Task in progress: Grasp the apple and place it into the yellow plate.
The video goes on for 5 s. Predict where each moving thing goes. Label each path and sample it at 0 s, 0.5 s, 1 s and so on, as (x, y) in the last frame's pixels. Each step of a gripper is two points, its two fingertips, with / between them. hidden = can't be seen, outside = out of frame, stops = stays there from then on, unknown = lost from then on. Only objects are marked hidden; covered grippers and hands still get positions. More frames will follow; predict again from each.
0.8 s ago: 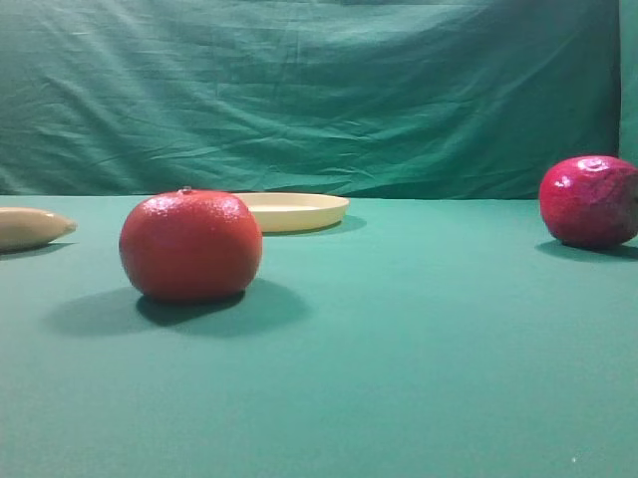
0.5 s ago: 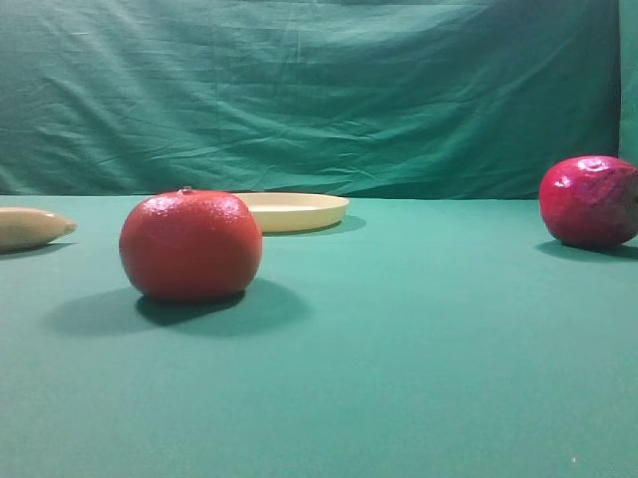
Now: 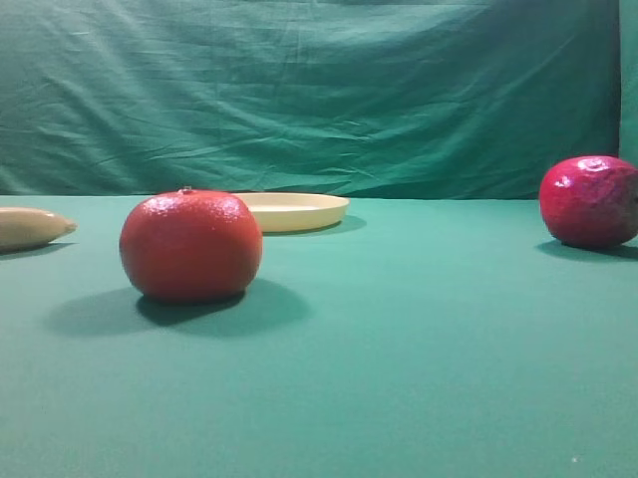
dark red apple: (591, 201) (591, 201) (591, 201) (591, 201) (591, 201) (591, 201) (591, 201) (590, 201) (499, 131) (369, 86) (291, 134)
black robot gripper: outside outside outside outside outside outside (526, 182)/(627, 179) (529, 196)/(626, 190) (449, 137)/(530, 128) (325, 87)/(393, 81) (247, 131)/(313, 128)

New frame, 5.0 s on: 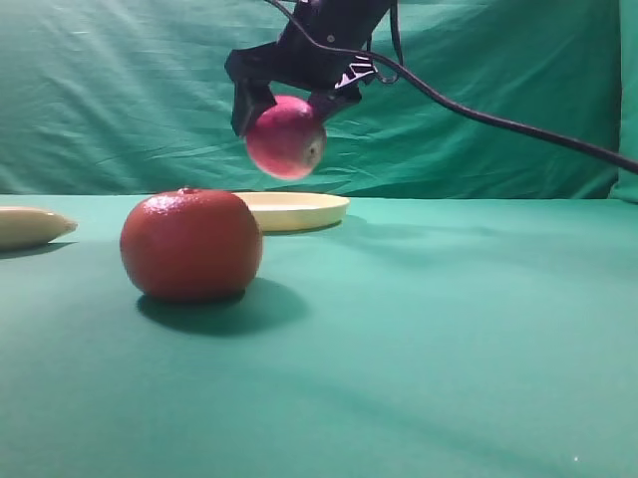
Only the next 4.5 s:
dark red apple: (285, 137) (274, 152) (263, 167) (253, 182) (244, 183) (246, 183) (243, 183) stops

